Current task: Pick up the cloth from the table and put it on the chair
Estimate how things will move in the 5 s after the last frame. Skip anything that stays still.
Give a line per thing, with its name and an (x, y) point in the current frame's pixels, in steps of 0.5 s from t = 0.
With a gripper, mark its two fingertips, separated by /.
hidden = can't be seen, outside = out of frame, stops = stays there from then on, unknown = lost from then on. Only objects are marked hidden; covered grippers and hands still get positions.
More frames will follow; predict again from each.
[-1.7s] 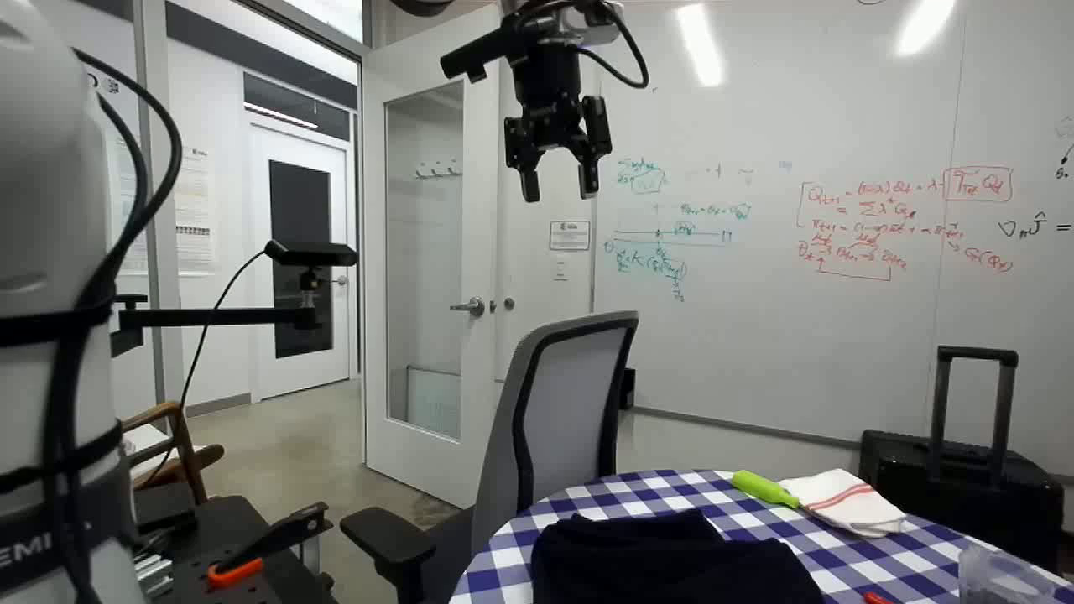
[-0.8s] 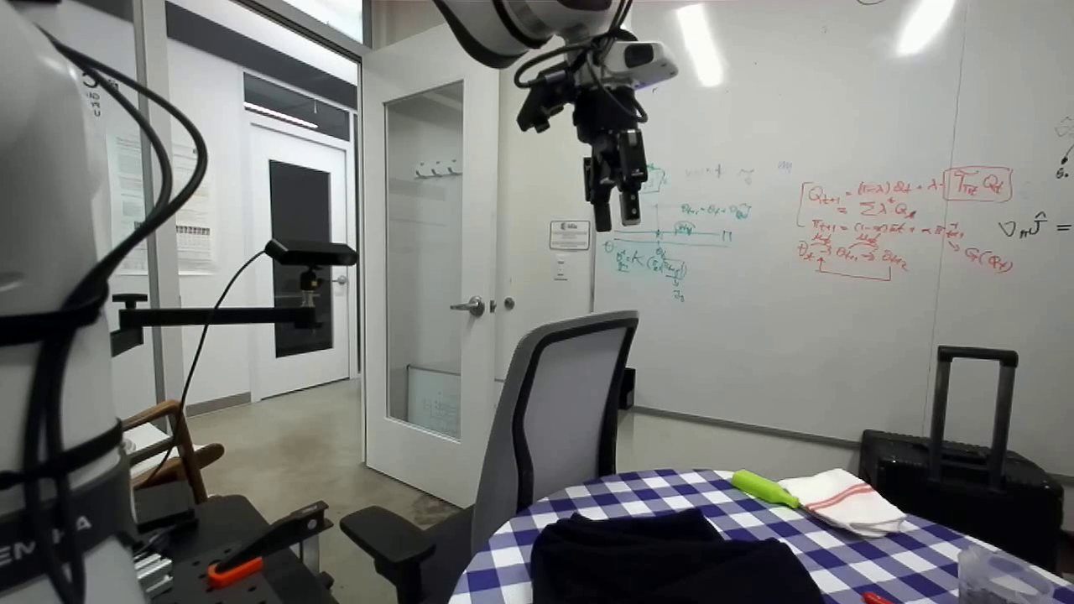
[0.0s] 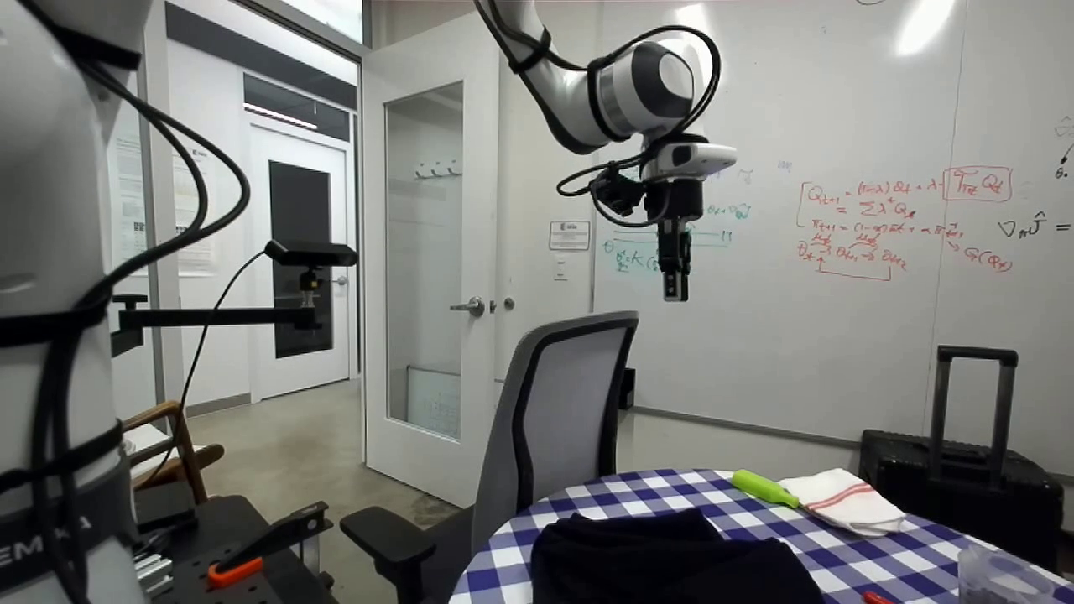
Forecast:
gripper: (675, 301)/(682, 301) (669, 315)/(689, 313) (654, 326)/(686, 324) (649, 349)/(695, 345) (657, 397)/(709, 391) (664, 432)/(719, 426) (664, 463)/(719, 460) (674, 490)/(731, 489) (678, 508)/(736, 508) (685, 522)/(729, 523) (706, 530)/(717, 530)

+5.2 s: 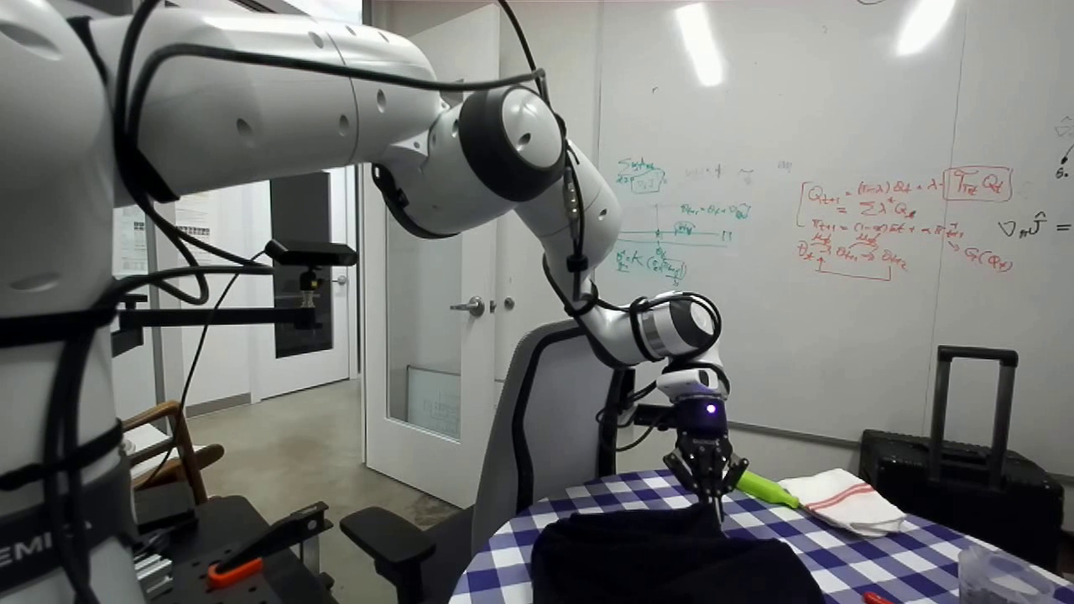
black cloth: (670, 564) (695, 539) (738, 502) (732, 447) (739, 397) (709, 353) (641, 319) (617, 333) (612, 367) (615, 380) (620, 391)
gripper: (715, 525)/(716, 525) (756, 460)/(757, 460) (763, 371)/(765, 371) (763, 284)/(764, 283) (766, 206)/(768, 205) (712, 185)/(714, 184) (641, 149)/(642, 149) (592, 182)/(593, 182) (534, 250)/(535, 249) (506, 290)/(512, 291) (493, 287)/(508, 291)

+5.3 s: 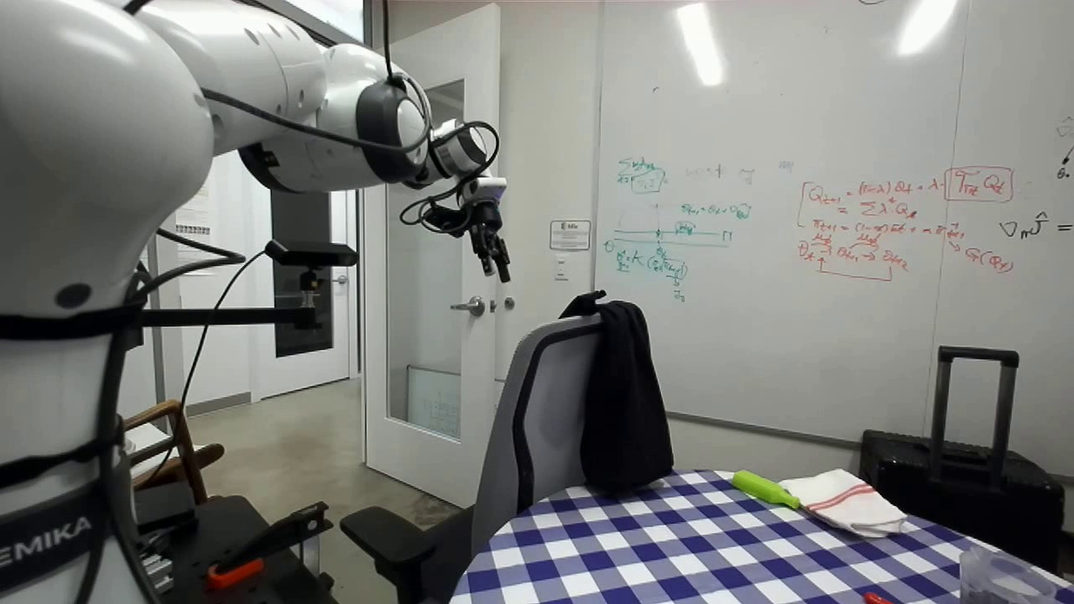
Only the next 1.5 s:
gripper: (493, 275)/(508, 281) (534, 232)/(539, 242) (617, 227)/(616, 241) (691, 261)/(683, 272)

